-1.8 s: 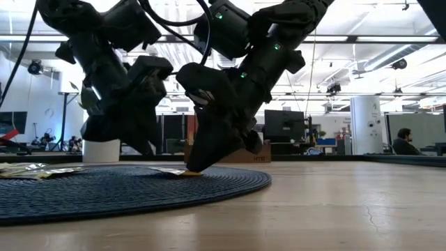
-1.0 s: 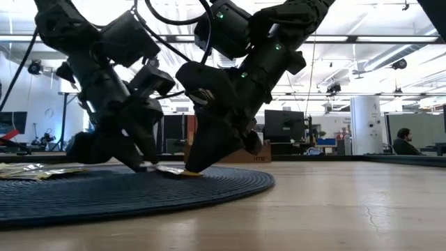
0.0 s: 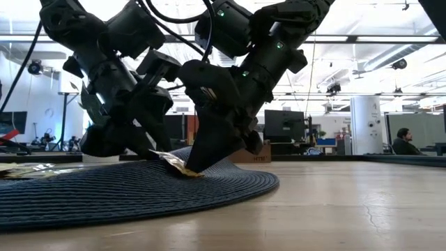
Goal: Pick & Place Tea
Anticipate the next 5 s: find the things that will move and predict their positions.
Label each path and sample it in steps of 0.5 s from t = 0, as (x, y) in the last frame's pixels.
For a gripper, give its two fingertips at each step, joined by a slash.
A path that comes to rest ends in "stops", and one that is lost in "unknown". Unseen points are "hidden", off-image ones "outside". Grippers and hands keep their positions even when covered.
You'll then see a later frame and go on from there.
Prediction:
yellow-orange tea packet: (177, 164) (178, 133) (180, 102) (181, 72) (179, 31) (214, 16) (249, 6) (263, 0) (272, 1) hidden (249, 17)
robot's left gripper: (159, 159)/(168, 148) (161, 155)/(169, 145) (157, 157)/(157, 157) (176, 62)/(176, 62) (168, 23)/(168, 23) (189, 10)/(189, 10) outside outside outside outside outside
robot's right gripper: (194, 173)/(196, 175) (191, 169)/(193, 170) (185, 148)/(187, 150) (216, 79)/(218, 80) (218, 60)/(219, 63) (222, 37)/(222, 41) outside/(236, 15) outside/(246, 7) outside outside outside

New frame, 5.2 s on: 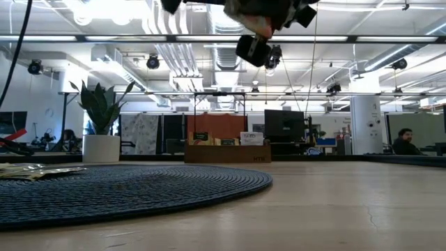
yellow-orange tea packet: (249, 17) (222, 60) (213, 43) (218, 30) (220, 26) (220, 28) (220, 30) (214, 43) (194, 100) (196, 112) (198, 125)
robot's left gripper: outside/(235, 3) (183, 19)/(189, 18) (172, 17)/(179, 14) (186, 26)/(189, 17) (190, 25)/(192, 15) (209, 35)/(212, 26) (215, 30)/(215, 30) (208, 47)/(208, 47) (190, 96)/(190, 96) (202, 121)/(202, 121) (196, 131)/(196, 131)
robot's right gripper: (245, 10)/(245, 10) (219, 56)/(219, 56) (211, 42)/(211, 42) (219, 21)/(219, 21) (218, 22)/(218, 22) (218, 26)/(218, 26) (218, 26)/(218, 26) (220, 35)/(220, 42) (228, 59)/(232, 70) (229, 60)/(232, 69) (229, 63)/(232, 71)

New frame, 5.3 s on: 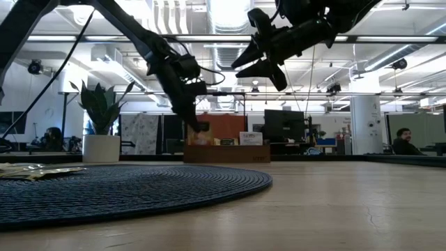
yellow-orange tea packet: (199, 132) (195, 139) (193, 141) stops
yellow-green tea packet: (20, 167) (20, 167) (20, 167) (20, 167) (20, 167) (20, 167) (20, 167) (20, 167) (26, 166) (28, 166) (40, 166)
foil tea packet: (54, 172) (54, 172) (54, 172) (54, 172) (54, 172) (54, 172) (54, 172) (54, 172) (64, 172) (67, 172) (80, 172)
foil tea packet: (21, 174) (21, 174) (21, 174) (21, 174) (21, 174) (21, 174) (21, 174) (21, 174) (35, 172) (38, 172) (54, 170)
round dark blue placemat: (105, 192) (105, 192) (105, 192) (105, 192) (105, 192) (105, 192) (105, 192) (105, 192) (111, 192) (113, 192) (128, 193)
robot's left gripper: (198, 131)/(198, 131) (191, 139)/(191, 139) (186, 134)/(186, 135) (181, 95)/(182, 95) (149, 86)/(150, 84) (33, 100)/(37, 98) outside outside outside (0, 123)/(3, 118) outside
robot's right gripper: (231, 68)/(235, 76) (233, 70)/(236, 78) (233, 70)/(236, 78) (235, 74)/(238, 80) (232, 62)/(234, 69) (240, 45)/(240, 55) (240, 38)/(241, 49) (230, 39)/(233, 49) (222, 72)/(227, 82) (188, 119)/(194, 128) (226, 173)/(230, 176)

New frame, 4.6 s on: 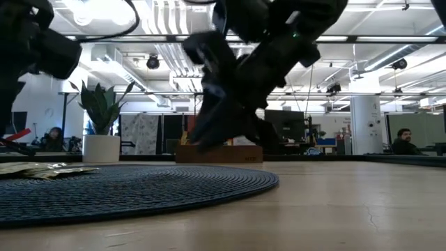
yellow-green tea packet: (28, 166) (43, 165) hidden (167, 162) (167, 162) (167, 162) (167, 161) (167, 161) (168, 161) (172, 161) (180, 161)
foil tea packet: (67, 172) (83, 173) hidden (183, 167) (183, 167) (183, 167) (182, 167) (182, 167) (182, 167) (184, 167) (188, 167)
foil tea packet: (38, 172) (58, 169) hidden (178, 164) (178, 164) (178, 164) (178, 164) (178, 164) (179, 164) (181, 164) (186, 164)
round dark blue placemat: (113, 192) (132, 193) (147, 162) (179, 177) (186, 183) (186, 183) (186, 183) (185, 183) (186, 183) (190, 184) (204, 185)
robot's left gripper: outside outside (63, 184)/(68, 182) (112, 168)/(116, 168) (151, 125)/(156, 124) (156, 141)/(161, 139) (144, 163)/(149, 161) (153, 157)/(158, 154) (149, 157)/(154, 154) (149, 166)/(154, 163) (159, 166)/(164, 164)
robot's right gripper: (192, 139)/(198, 146) (228, 174)/(232, 177) (251, 174)/(256, 179) (270, 171)/(275, 178) (228, 131)/(233, 134) (204, 121)/(209, 126) (188, 114)/(201, 128) (184, 132)/(198, 146) (184, 131)/(197, 145) (185, 144)/(199, 158) (185, 150)/(200, 164)

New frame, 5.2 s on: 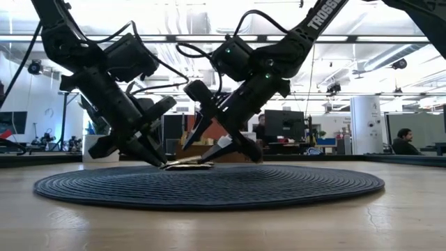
yellow-green tea packet: (183, 160) (180, 156) (196, 86) (202, 26) (195, 2) (196, 4) (195, 4) (195, 3) (195, 6) (196, 7) (197, 13)
robot's left gripper: (159, 167)/(164, 164) (162, 160)/(167, 156) (161, 93)/(164, 88) (166, 39)/(167, 32) (170, 21)/(171, 14) (170, 20)/(170, 14) (179, 20)/(179, 14) (184, 14)/(184, 7) (186, 17)/(186, 15) (187, 17)/(187, 17) (188, 19)/(188, 19)
robot's right gripper: (184, 149)/(197, 162) (188, 151)/(190, 153) (194, 92)/(194, 92) (213, 25)/(213, 25) outside (215, 8)/(215, 7) outside (207, 1)/(207, 1) (207, 3)/(206, 2) (207, 3)/(206, 3) (207, 9)/(207, 1)

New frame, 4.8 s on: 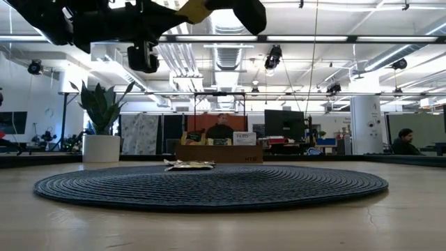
yellow-green tea packet: (196, 7) (198, 21) (197, 43) (193, 55) (192, 65) (202, 70) (210, 75) (210, 77) (217, 69) stops
robot's left gripper: (188, 18)/(188, 18) (188, 29)/(188, 29) (186, 43)/(186, 43) (170, 47)/(170, 47) (189, 53)/(189, 53) (204, 57)/(204, 57) (205, 62)/(205, 62) (206, 66)/(206, 66) (211, 58)/(211, 58) stops
robot's right gripper: (207, 6)/(207, 4) (216, 16)/(218, 4) (266, 63)/(272, 62) (248, 49)/(252, 54) (240, 31)/(241, 34) (244, 36)/(244, 39) (240, 37)/(241, 43) (232, 40)/(234, 45) (224, 51)/(227, 55) (224, 54)/(226, 57) (225, 55)/(225, 55)

